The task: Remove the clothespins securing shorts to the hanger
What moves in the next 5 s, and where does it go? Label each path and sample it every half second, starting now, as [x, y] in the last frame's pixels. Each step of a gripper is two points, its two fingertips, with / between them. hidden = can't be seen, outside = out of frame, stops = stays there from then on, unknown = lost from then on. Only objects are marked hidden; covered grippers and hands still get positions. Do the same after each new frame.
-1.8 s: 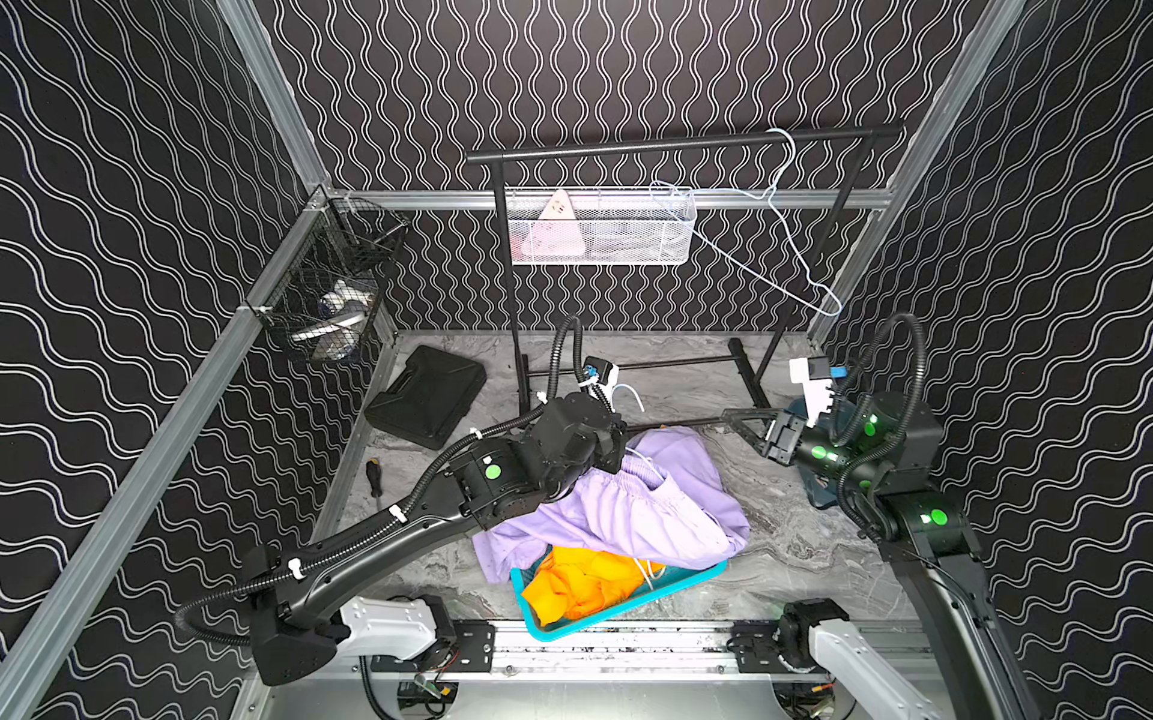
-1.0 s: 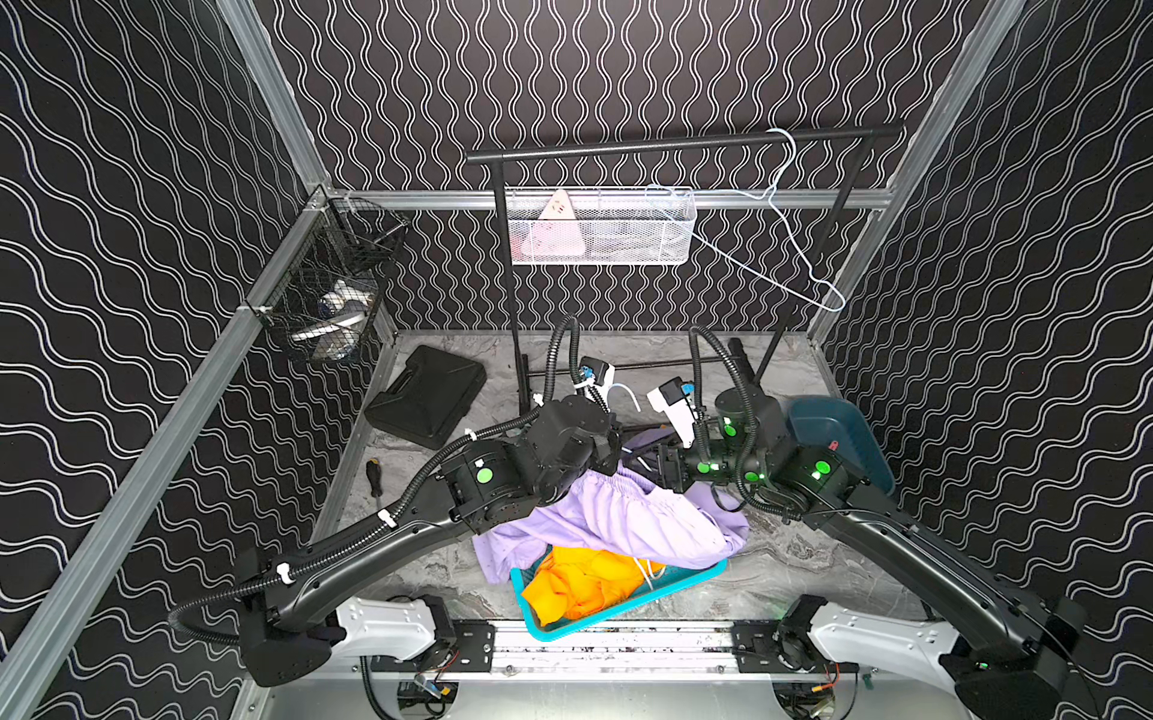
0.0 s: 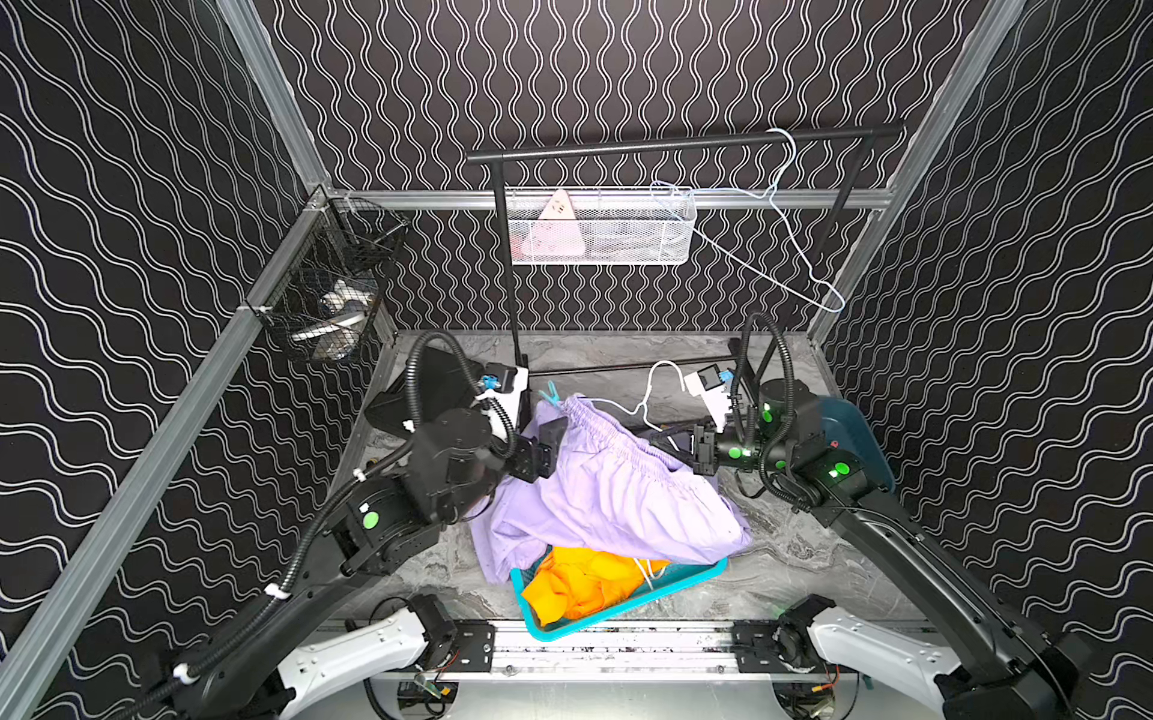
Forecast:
lilac shorts: [607, 495] [603, 499] [603, 496] [603, 494] [600, 488] [600, 486] [600, 486] [596, 481] [592, 476] [591, 482] [591, 491]
white wire hanger: [641, 432] [645, 445] [646, 439] [646, 435] [641, 425] [643, 423] [640, 423] [635, 418] [630, 413] [623, 427] [614, 452]
teal clothespin: [551, 394] [542, 419] [540, 413] [538, 409] [537, 405] [541, 396] [539, 403] [532, 394] [526, 385] [527, 394] [537, 410]
robot's left gripper: [523, 406]/[567, 421] [514, 385]/[554, 393] [517, 397]/[536, 399] [522, 387]/[532, 392] [531, 388]/[534, 396] [531, 394]/[538, 401] [535, 390]/[536, 398] [533, 400]/[536, 408] [498, 393]/[518, 394] [489, 427]/[509, 413] [496, 443]/[512, 422]
robot's right gripper: [650, 440]/[650, 439] [657, 453]/[657, 453] [662, 447]/[662, 447] [662, 445]/[661, 445] [657, 430]/[656, 430] [660, 432]/[659, 432] [653, 429]/[653, 429] [643, 427]/[643, 428] [646, 425]/[645, 425] [625, 438]/[625, 438] [627, 456]/[628, 455]

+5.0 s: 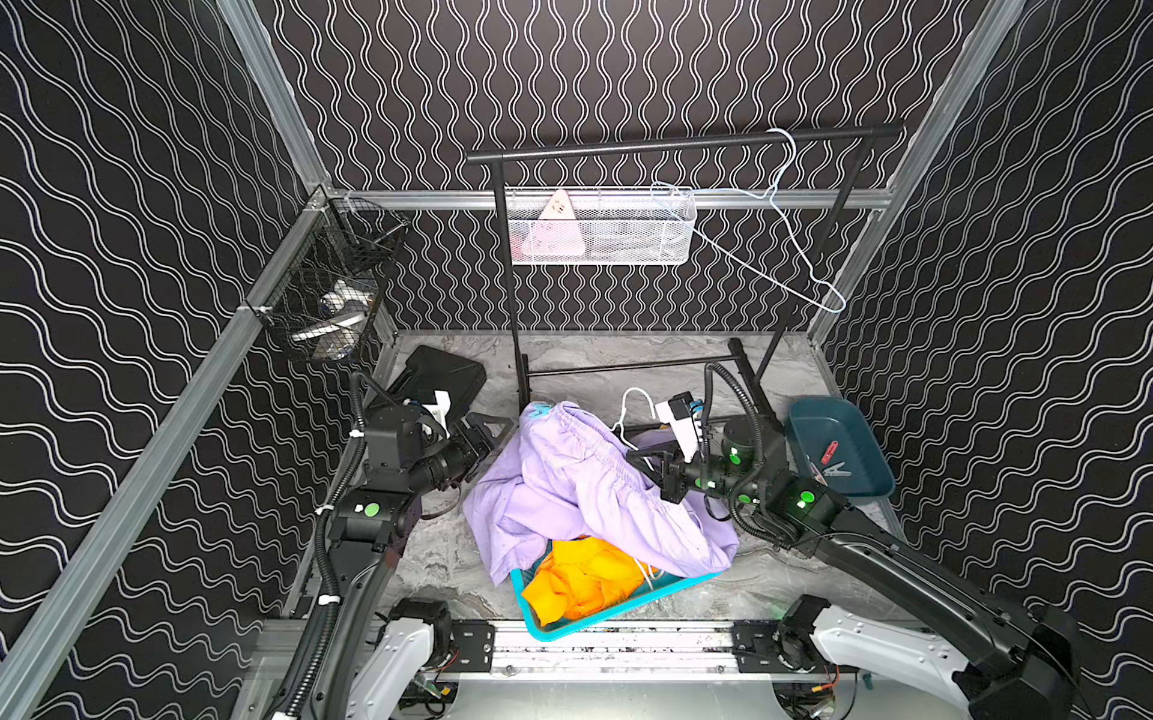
white wire hanger: [614, 452] [605, 470] [602, 477] [601, 478] [600, 478] [602, 474] [602, 479] hidden hidden hidden hidden
teal clothespin: [537, 410] [527, 421] [522, 426] [521, 429] [521, 429] [517, 424] [517, 421] [535, 420] [571, 424] [585, 419] [591, 416]
robot's left gripper: [496, 443]/[512, 422] [508, 444]/[523, 423] [508, 438]/[519, 423] [508, 431]/[518, 417] [512, 429]/[515, 424] [507, 423]/[510, 419] [505, 418]/[509, 414] [523, 414]/[527, 411] [563, 418]/[567, 416] [576, 415]/[581, 412] [581, 412]/[585, 409]
robot's right gripper: [627, 456]/[628, 455] [614, 472]/[614, 471] [611, 477]/[612, 476] [610, 480]/[611, 479] [610, 479]/[611, 478] [618, 472]/[618, 471] [618, 481]/[619, 480] [650, 466]/[666, 463] [620, 450]/[631, 448] [601, 423]/[601, 425] [596, 422]/[593, 424]

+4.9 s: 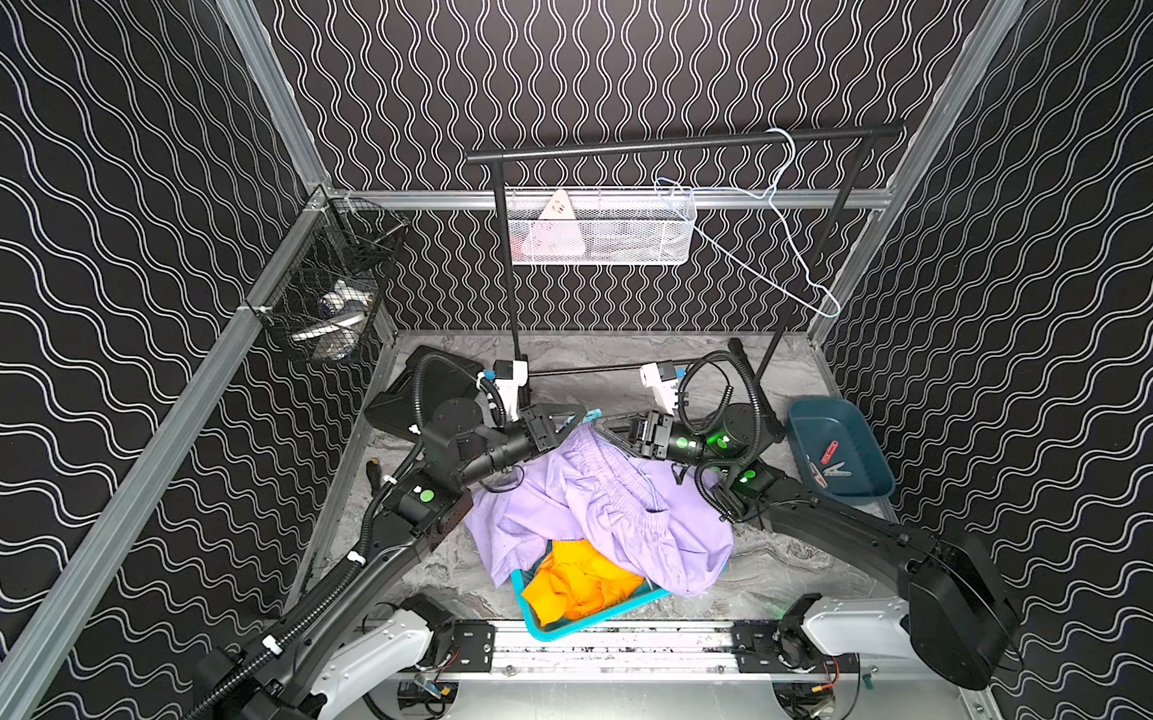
teal clothespin: [591, 416] [591, 416] [592, 416] [608, 416] [728, 421] [805, 452] hidden hidden hidden [814, 463] [814, 463]
robot's left gripper: [580, 413]/[585, 410] [581, 412]/[585, 409] [583, 414]/[588, 411] [579, 418]/[592, 408] [562, 426]/[581, 419] [554, 443]/[575, 436] [552, 447]/[575, 441] [551, 448]/[576, 442] [553, 457]/[576, 451] stops
robot's right gripper: [596, 422]/[593, 424] [598, 418]/[595, 421] [594, 413]/[592, 414] [604, 414]/[603, 414] [762, 399]/[763, 402] [838, 457]/[839, 462] [844, 440]/[849, 459] [733, 427]/[740, 437] [639, 451]/[647, 453] [633, 467]/[646, 470] [625, 459]/[628, 460]

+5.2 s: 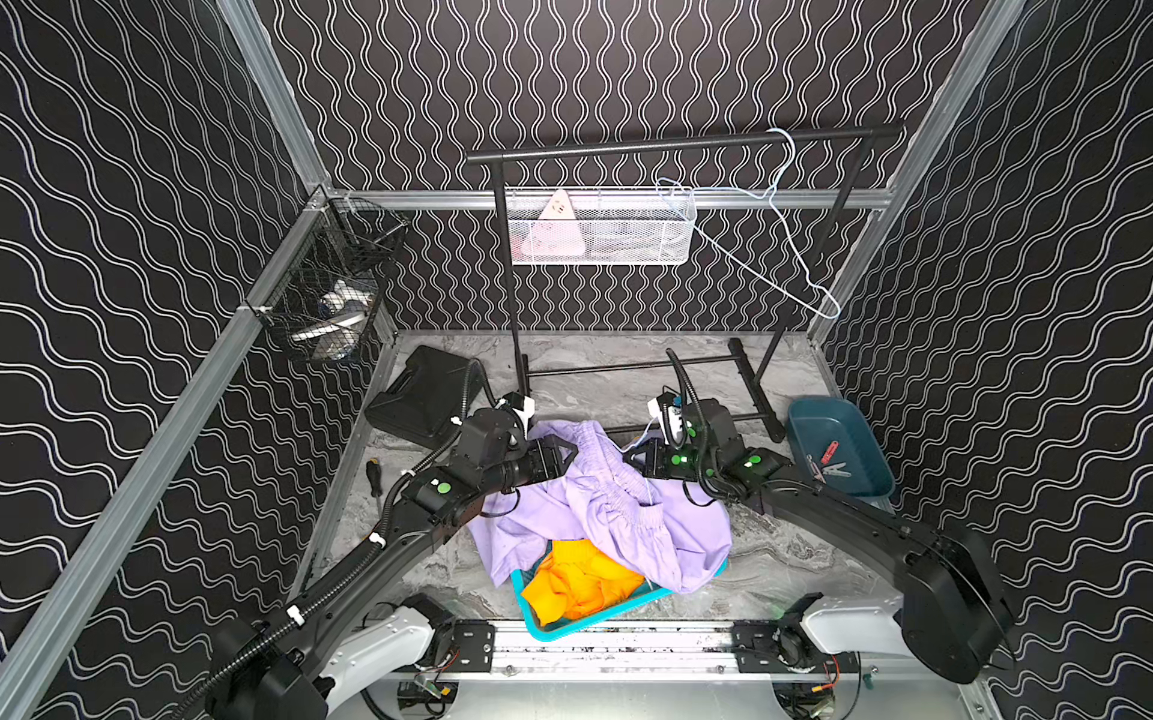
white wire hanger: [620, 466] [616, 470] [616, 480] [617, 486] [634, 482] [640, 459] [629, 427] [632, 381] [669, 395] [672, 440] [651, 488]
robot's left gripper: [553, 455]/[577, 449] [531, 415]/[560, 407] [509, 421]/[537, 410] [518, 415]/[519, 414] [499, 414]/[500, 414] [490, 424]/[491, 423] [536, 437]/[537, 436] [600, 459]/[601, 459] [595, 456]/[621, 457] [564, 394]/[599, 413] [598, 411]/[625, 444]
robot's right gripper: [624, 457]/[625, 457] [628, 463]/[629, 463] [627, 476]/[627, 475] [632, 480]/[633, 479] [659, 485]/[660, 484] [684, 477]/[685, 476] [656, 435]/[658, 434] [660, 380]/[662, 379] [701, 393]/[703, 392] [695, 416]/[697, 415] [666, 462]/[666, 460]

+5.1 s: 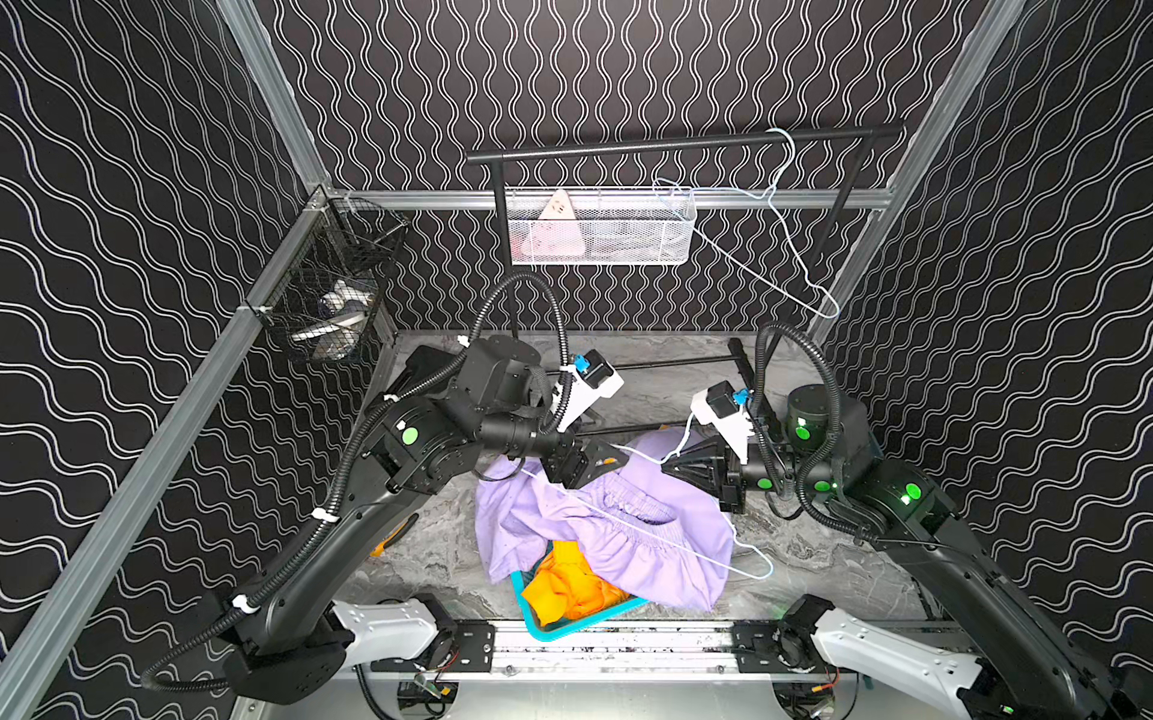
white wire hanger: [645, 500] [640, 504] [630, 464] [610, 360] [599, 248] [571, 216] [555, 221] [551, 228] [546, 235] [552, 234] [547, 242]
robot's left gripper: [605, 425]/[627, 461] [614, 467]/[618, 478] [614, 449]/[616, 451] [586, 350]/[588, 352] [581, 246]/[584, 246] [543, 210]/[546, 210] [549, 246]/[552, 246] [509, 290]/[563, 286] [487, 370]/[539, 369] [456, 421]/[504, 419] [445, 447]/[489, 445]
robot's right gripper: [663, 466]/[663, 464] [661, 471]/[662, 469] [668, 454]/[681, 436] [699, 426]/[722, 416] [698, 435]/[719, 427] [706, 436]/[726, 428] [702, 439]/[723, 432] [690, 440]/[719, 433] [684, 429]/[727, 428] [756, 410]/[804, 431] [765, 448]/[811, 465]

